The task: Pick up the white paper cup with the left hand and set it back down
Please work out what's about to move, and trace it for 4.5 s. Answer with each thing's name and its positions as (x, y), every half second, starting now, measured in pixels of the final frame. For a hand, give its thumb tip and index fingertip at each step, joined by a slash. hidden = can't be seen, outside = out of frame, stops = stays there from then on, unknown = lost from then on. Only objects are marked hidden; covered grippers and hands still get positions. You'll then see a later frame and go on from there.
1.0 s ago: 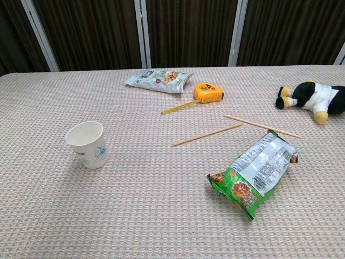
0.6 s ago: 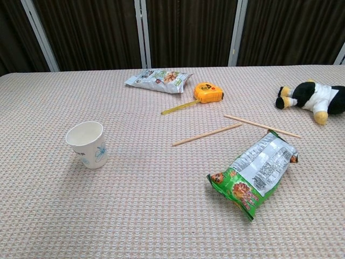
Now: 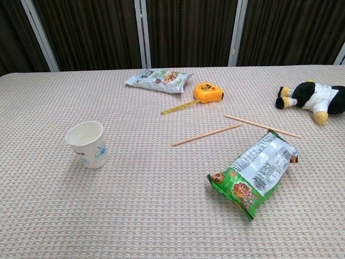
white paper cup: (88, 145) (88, 145) (88, 145) (93, 144) (99, 144) (87, 146) (86, 147) (94, 148) (109, 148) (103, 148)
left robot hand: outside (42, 155)/(72, 101) (75, 162)/(101, 115) (93, 148)/(102, 123) (96, 147)/(101, 121) (79, 155)/(92, 112) (81, 158)/(95, 126) (93, 161)/(99, 137) (111, 160)/(111, 134) (100, 164)/(101, 122)

